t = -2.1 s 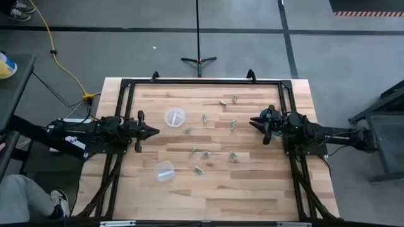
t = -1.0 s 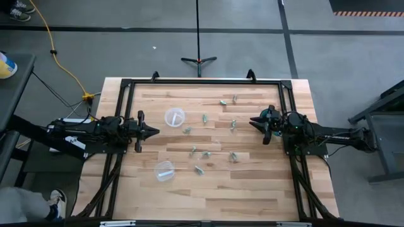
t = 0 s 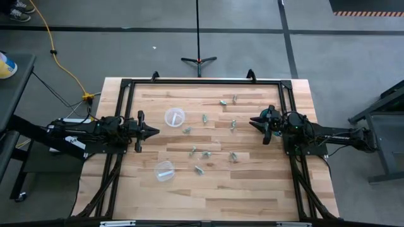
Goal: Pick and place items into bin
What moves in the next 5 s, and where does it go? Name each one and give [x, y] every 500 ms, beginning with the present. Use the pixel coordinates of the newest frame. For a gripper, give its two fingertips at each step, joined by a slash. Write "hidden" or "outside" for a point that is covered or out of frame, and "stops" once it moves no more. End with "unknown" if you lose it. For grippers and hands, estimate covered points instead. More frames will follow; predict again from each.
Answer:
robot's left gripper: [160, 130]/[159, 132] [160, 130]/[159, 132] [160, 130]/[159, 132] [160, 130]/[159, 132] [159, 124]/[159, 127] [159, 124]/[159, 126] [157, 118]/[158, 120] stops
robot's right gripper: [249, 122]/[250, 119] [249, 122]/[250, 119] [249, 122]/[250, 119] [249, 122]/[250, 119] [249, 125]/[249, 121] [242, 131]/[242, 121] [239, 115]/[242, 105] [225, 136]/[225, 125] [227, 156]/[228, 146] [232, 161]/[234, 151] [232, 158]/[234, 152]

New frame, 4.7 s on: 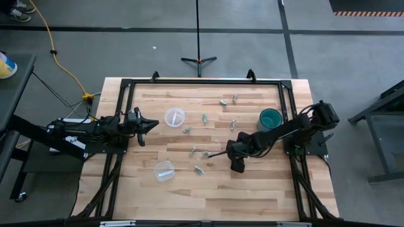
small metal bolt: hidden hidden hidden [190, 160] [173, 167] [165, 171] [163, 174] stops
robot's right gripper: [232, 160]/[234, 150] [233, 157]/[234, 154] [214, 159]/[214, 159] [188, 159]/[188, 159] [171, 167]/[171, 167] [164, 170]/[164, 169] [171, 170]/[169, 162] [197, 172]/[196, 164] [198, 171]/[198, 165] [198, 168]/[198, 168] [191, 168]/[191, 168]

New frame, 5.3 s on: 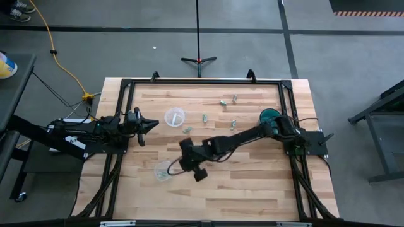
robot's right gripper: [182, 164]/[182, 164] [164, 169]/[164, 169] [167, 171]/[165, 166] [192, 154]/[190, 149] [193, 153]/[192, 149] [182, 160]/[182, 160] [165, 171]/[165, 170] [169, 170]/[165, 164] [206, 156]/[204, 150] [207, 157]/[206, 152] [193, 159]/[193, 158]

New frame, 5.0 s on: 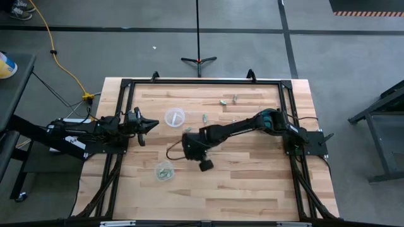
robot's right gripper: [193, 159]/[193, 158] [173, 118]/[173, 118] [173, 118]/[173, 114] [189, 133]/[188, 128] [189, 134]/[188, 128] [188, 132]/[188, 130] [190, 134]/[190, 132] [185, 136]/[186, 126] [184, 137]/[185, 128] [184, 137]/[185, 131] [177, 138]/[177, 137]

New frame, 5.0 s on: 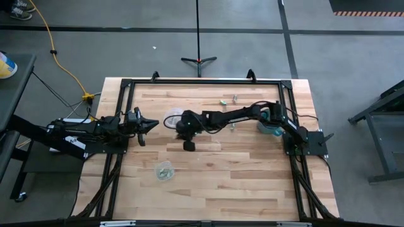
robot's right gripper: [177, 138]/[177, 137] [172, 117]/[172, 116] [175, 119]/[176, 113] [201, 117]/[205, 111] [203, 122]/[206, 118] [196, 116]/[196, 116] [173, 118]/[173, 117] [174, 119]/[175, 113] [173, 124]/[174, 113] [175, 124]/[174, 114] [178, 122]/[174, 113]

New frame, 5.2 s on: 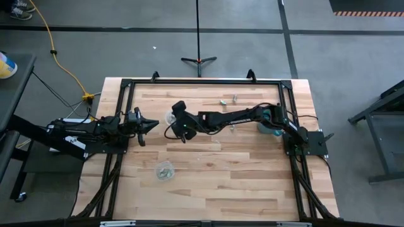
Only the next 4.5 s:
small metal bolt: hidden hidden [171, 148] [171, 148] [171, 148] [171, 148] [171, 148] [169, 133] [172, 125] [175, 118]
robot's right gripper: [176, 122]/[173, 113] [180, 119]/[175, 114] [180, 114]/[177, 109] [174, 149]/[171, 143] [174, 149]/[171, 144] [174, 149]/[172, 144] [174, 147]/[173, 146] [169, 132]/[168, 131] [177, 115]/[176, 113] [202, 120]/[202, 110]

